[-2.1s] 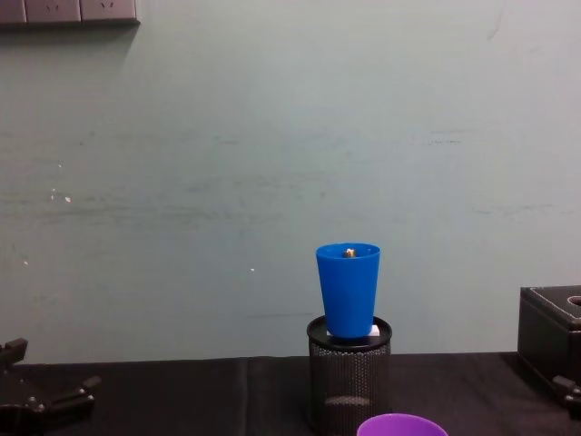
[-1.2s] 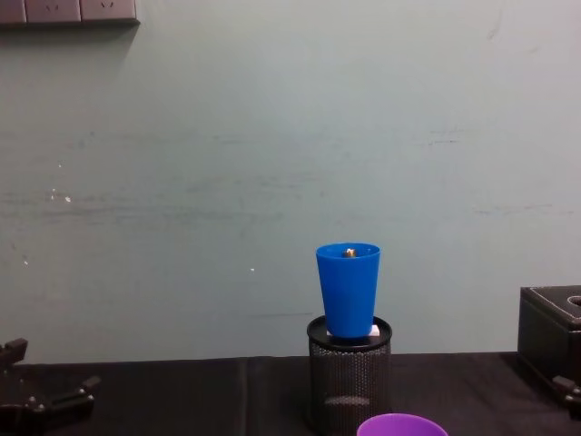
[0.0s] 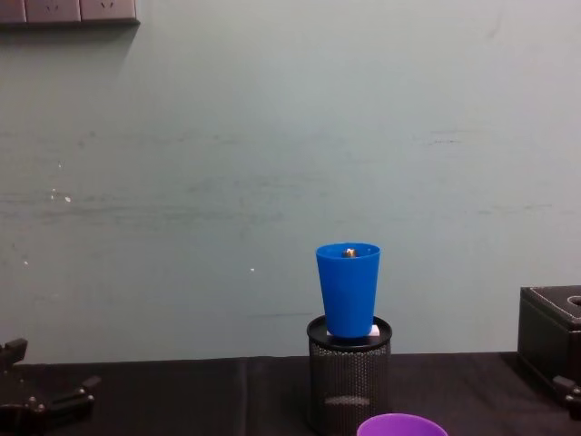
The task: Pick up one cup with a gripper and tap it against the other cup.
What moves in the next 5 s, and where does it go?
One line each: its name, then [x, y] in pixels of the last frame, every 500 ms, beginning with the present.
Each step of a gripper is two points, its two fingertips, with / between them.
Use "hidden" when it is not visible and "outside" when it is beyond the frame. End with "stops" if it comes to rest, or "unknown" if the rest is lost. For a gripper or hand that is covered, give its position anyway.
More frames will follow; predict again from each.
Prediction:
purple plastic cup: [400, 434] [400, 434] [400, 434] [400, 434] [400, 434] [399, 434] [397, 434] [397, 434] [395, 434] [386, 406] [373, 356]
right gripper: [556, 384]/[579, 347] [552, 392]/[579, 355] [536, 424]/[579, 386] outside [381, 434]/[452, 430] [359, 434]/[430, 420] [343, 434]/[414, 416] [352, 434]/[405, 423] [349, 434]/[402, 424] [342, 395]/[398, 374] [331, 332]/[391, 303]

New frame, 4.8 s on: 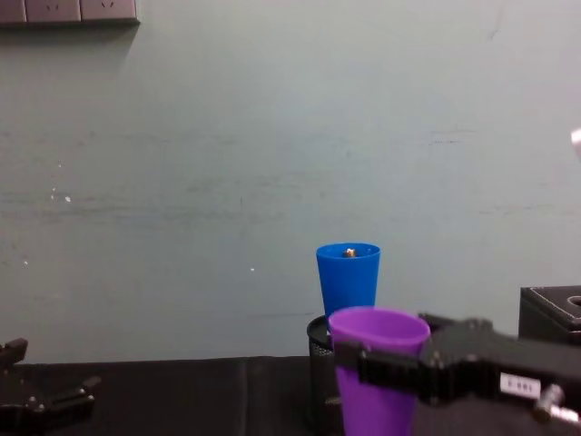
purple plastic cup: [379, 375] [366, 327] stops
right gripper: [337, 353]/[396, 323] [323, 300]/[385, 273] stops

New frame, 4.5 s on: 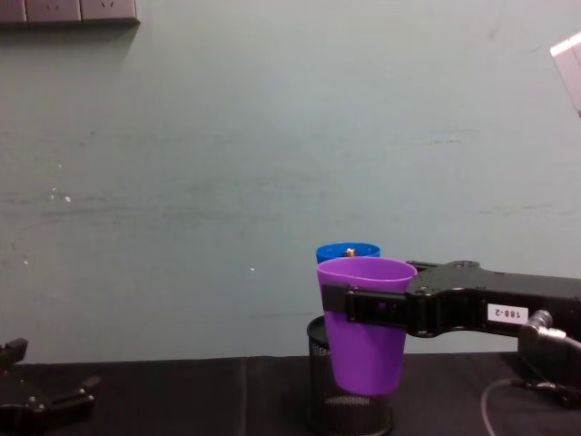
purple plastic cup: [367, 323] [367, 323] [367, 323] [367, 323] [367, 323] [364, 338] [369, 319] [360, 305] [357, 296] [358, 289] [359, 282]
right gripper: [324, 296]/[386, 271] [324, 296]/[386, 271] [324, 296]/[386, 271] [324, 296]/[386, 271] [324, 296]/[386, 271] [321, 311]/[382, 285] [330, 294]/[389, 273] [322, 281]/[378, 264] [320, 272]/[375, 256] [322, 264]/[376, 250] [324, 257]/[377, 244]

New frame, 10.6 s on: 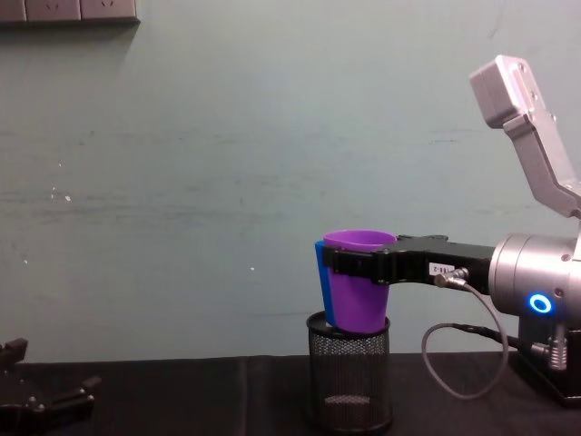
purple plastic cup: [360, 280] [360, 277] [353, 293] [352, 348] [391, 401] [400, 434] [394, 434] stops
right gripper: [325, 255]/[378, 243] [324, 253]/[378, 239] [312, 271]/[374, 249] [306, 328]/[375, 295] [348, 387]/[418, 352] [360, 421]/[427, 389] [351, 434]/[418, 403] [349, 434]/[416, 407] [346, 434]/[416, 408] [342, 434]/[415, 407] [342, 401]/[417, 364]

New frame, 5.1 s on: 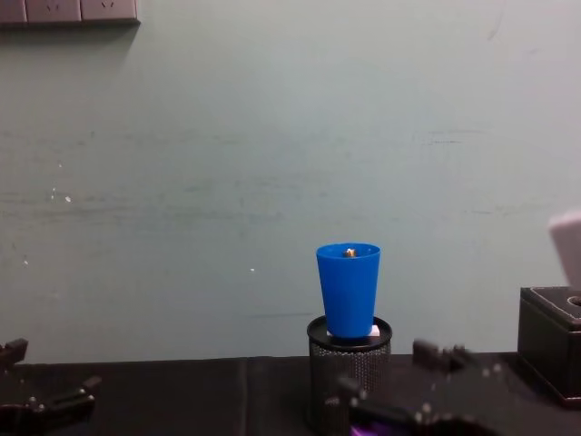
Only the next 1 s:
right gripper: [342, 389]/[418, 351] [426, 314]/[514, 289] [497, 366]/[579, 333]

